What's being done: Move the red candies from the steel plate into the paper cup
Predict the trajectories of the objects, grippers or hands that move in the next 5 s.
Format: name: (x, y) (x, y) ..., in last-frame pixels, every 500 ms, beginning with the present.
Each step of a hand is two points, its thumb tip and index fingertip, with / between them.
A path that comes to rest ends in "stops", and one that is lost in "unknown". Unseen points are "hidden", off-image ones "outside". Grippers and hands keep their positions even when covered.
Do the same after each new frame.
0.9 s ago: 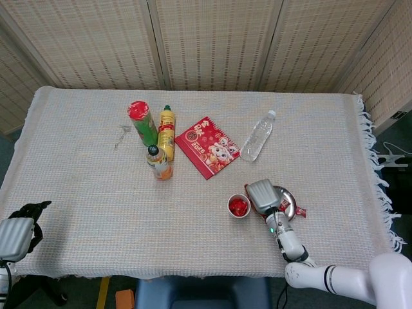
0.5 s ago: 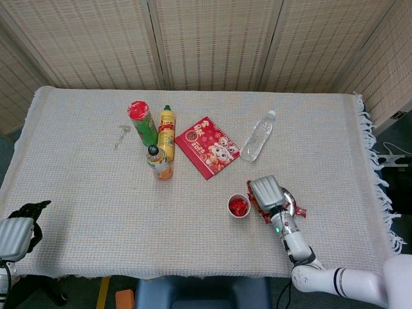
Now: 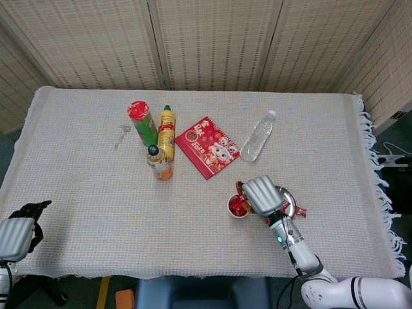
red wrapped candy: (301, 212) (301, 212) (301, 212) (301, 212) (301, 212) (301, 213) (294, 208) (259, 201) (240, 204) (235, 209) (236, 211)
right robot hand: (243, 202)/(240, 192) (239, 207)/(229, 187) (270, 206)/(260, 181) (298, 218)/(291, 198) (305, 220)/(301, 207) (301, 217)/(299, 208) (293, 213)/(291, 203) (257, 206)/(255, 196) (239, 208)/(235, 197) (241, 211)/(233, 199) (262, 209)/(253, 183)

